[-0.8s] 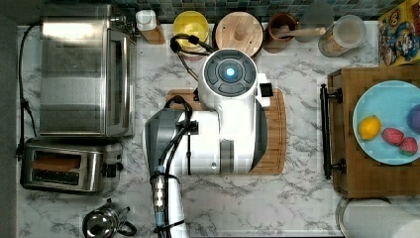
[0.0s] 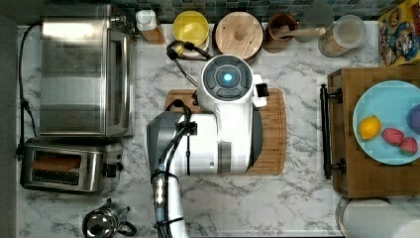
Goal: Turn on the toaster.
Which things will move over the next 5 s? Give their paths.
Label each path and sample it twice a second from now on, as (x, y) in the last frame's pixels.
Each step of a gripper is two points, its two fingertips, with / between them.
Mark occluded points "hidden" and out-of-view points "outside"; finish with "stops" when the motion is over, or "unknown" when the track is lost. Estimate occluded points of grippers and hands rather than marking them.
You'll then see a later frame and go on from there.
gripper: (220, 113)/(214, 109) (192, 136)/(186, 133) (156, 152)/(150, 150) (119, 168)/(113, 168) (114, 175)/(108, 174) (117, 168)/(111, 167) (111, 166)/(104, 166) (115, 170)/(109, 170) (117, 169)/(111, 169) (120, 167)/(114, 167) (121, 165)/(115, 164)

